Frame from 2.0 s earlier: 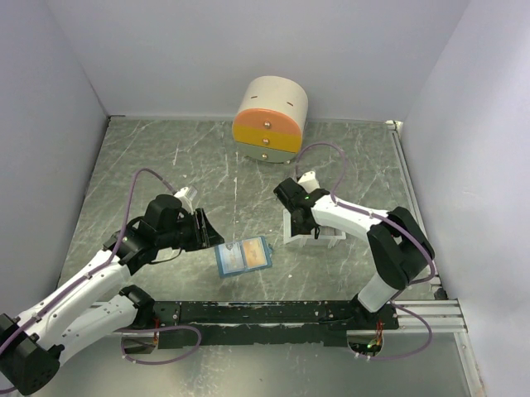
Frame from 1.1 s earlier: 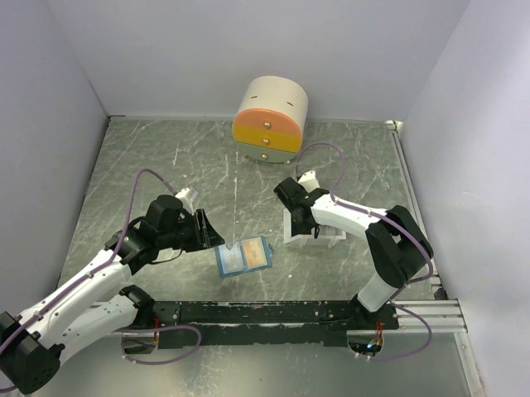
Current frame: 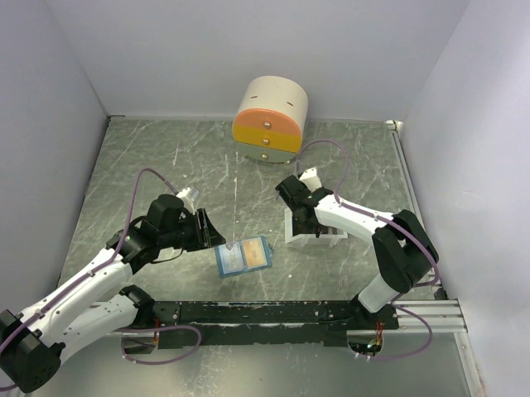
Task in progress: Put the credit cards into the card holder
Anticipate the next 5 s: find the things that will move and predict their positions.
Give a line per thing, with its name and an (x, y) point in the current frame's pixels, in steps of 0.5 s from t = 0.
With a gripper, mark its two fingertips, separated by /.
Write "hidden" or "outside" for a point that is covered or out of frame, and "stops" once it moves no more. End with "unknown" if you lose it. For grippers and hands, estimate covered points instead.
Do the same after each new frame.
black credit card: hidden hidden hidden hidden (292, 224) (292, 224) (293, 224) (292, 221) (277, 217) (253, 231) (242, 238)
robot's left gripper: (216, 242)/(225, 240) (216, 242)/(225, 240) (216, 243)/(225, 241) (216, 243)/(225, 241) (216, 243)/(225, 241) (216, 242)/(226, 240) (217, 242)/(226, 240) (218, 243)/(227, 241) (224, 237)/(231, 234) (236, 237)/(240, 234) (239, 234)/(239, 234)
robot's right gripper: (327, 214)/(330, 213) (316, 217)/(325, 215) (293, 222)/(311, 219) (296, 221)/(304, 220) (294, 213)/(296, 212) (290, 216)/(292, 216) (291, 221)/(292, 221) (297, 206)/(298, 206) (275, 209)/(276, 209) (252, 225)/(253, 225) (242, 228)/(243, 228)

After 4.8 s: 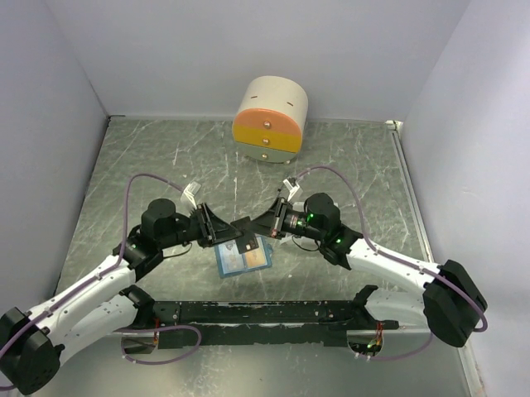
black credit card: (245, 235) (239, 240) (233, 246) (234, 251) (232, 254) (231, 257) (232, 261) stops
robot's left gripper: (239, 234)/(241, 232) (237, 234)/(237, 234) (228, 243)/(228, 243) (233, 250)/(233, 250) (228, 250)/(228, 250) (229, 255)/(229, 255) (230, 258)/(230, 258) (230, 260)/(230, 260) (231, 256)/(231, 256) stops
robot's right gripper: (244, 227)/(244, 227) (242, 228)/(249, 230) (250, 225)/(266, 225) (257, 238)/(271, 235) (256, 247)/(267, 244) (254, 252)/(261, 250) stops

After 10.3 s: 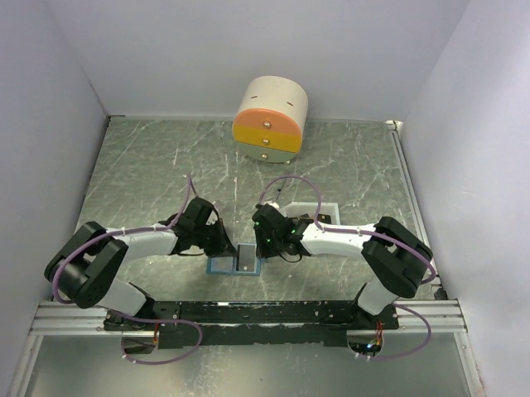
robot's left gripper: (238, 254)/(238, 254) (235, 256)/(239, 254) (223, 252)/(234, 247) (212, 256)/(226, 250) (217, 256)/(229, 250) (224, 253)/(235, 247) (231, 247)/(241, 240) (236, 249)/(245, 243) (235, 251)/(245, 245) (218, 235)/(231, 231) (215, 240)/(228, 236)
robot's right gripper: (256, 254)/(260, 253) (256, 251)/(263, 250) (251, 251)/(263, 249) (253, 255)/(260, 253) (252, 254)/(259, 253) (252, 254)/(259, 253) (250, 255)/(260, 252) (255, 247)/(268, 244) (280, 222)/(295, 220) (296, 221)/(315, 218) (295, 222)/(318, 218)

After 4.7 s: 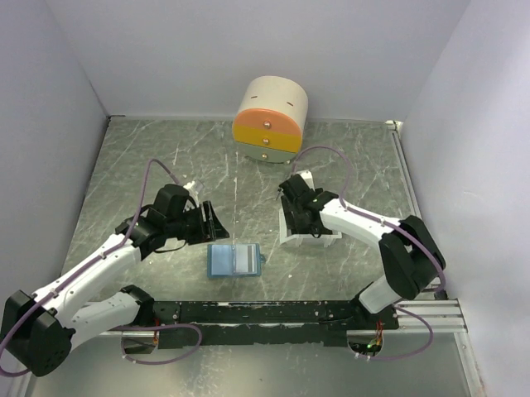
white card tray: (311, 224) (311, 224) (311, 224) (311, 224) (311, 224) (311, 224) (311, 224) (298, 228) (289, 234) (283, 237) (283, 236)
black credit card: hidden hidden (296, 225) (295, 225) (295, 225) (295, 225) (295, 225) (284, 233) (276, 239) (271, 243) (270, 242)
robot's left gripper: (215, 238)/(228, 234) (216, 240)/(229, 237) (215, 244)/(228, 241) (216, 245)/(229, 242) (217, 245)/(229, 242) (217, 246)/(230, 243) (220, 246)/(233, 243) (223, 245)/(235, 242) (212, 231)/(225, 228) (202, 228)/(216, 225) (202, 229)/(216, 227)
robot's right gripper: (295, 222)/(317, 217) (298, 224)/(320, 219) (307, 220)/(323, 217) (308, 220)/(316, 218) (292, 228)/(313, 224) (298, 225)/(306, 224) (292, 218)/(293, 218) (279, 240)/(280, 239) (267, 234)/(277, 229) (276, 228)/(293, 218) (283, 228)/(289, 225)

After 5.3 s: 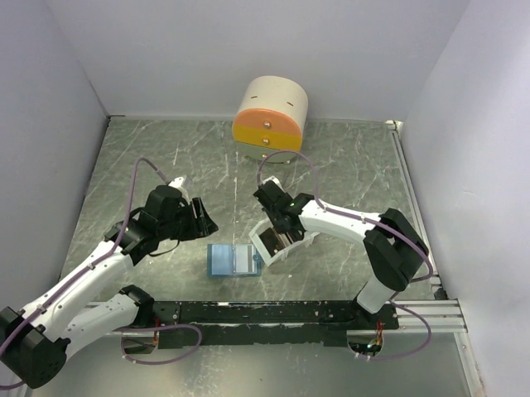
black credit card: (270, 241) (270, 241) (270, 241) (270, 241) (269, 241) (269, 241) (270, 239) (280, 227) (266, 237) (250, 248) (236, 257)
robot's left gripper: (203, 229)/(217, 227) (205, 229)/(218, 226) (205, 229)/(219, 226) (205, 229)/(219, 226) (206, 230)/(220, 228) (208, 234)/(221, 231) (214, 241)/(225, 238) (211, 244)/(222, 242) (212, 256)/(215, 255) (214, 259)/(214, 259) (212, 261)/(212, 261)
robot's right gripper: (283, 225)/(285, 224) (284, 225)/(286, 225) (279, 226)/(284, 224) (270, 233)/(278, 230) (271, 234)/(274, 233) (268, 234)/(270, 234) (271, 232)/(272, 232) (281, 218)/(282, 218) (262, 223)/(263, 223) (242, 242)/(243, 242) (238, 248)/(239, 249)

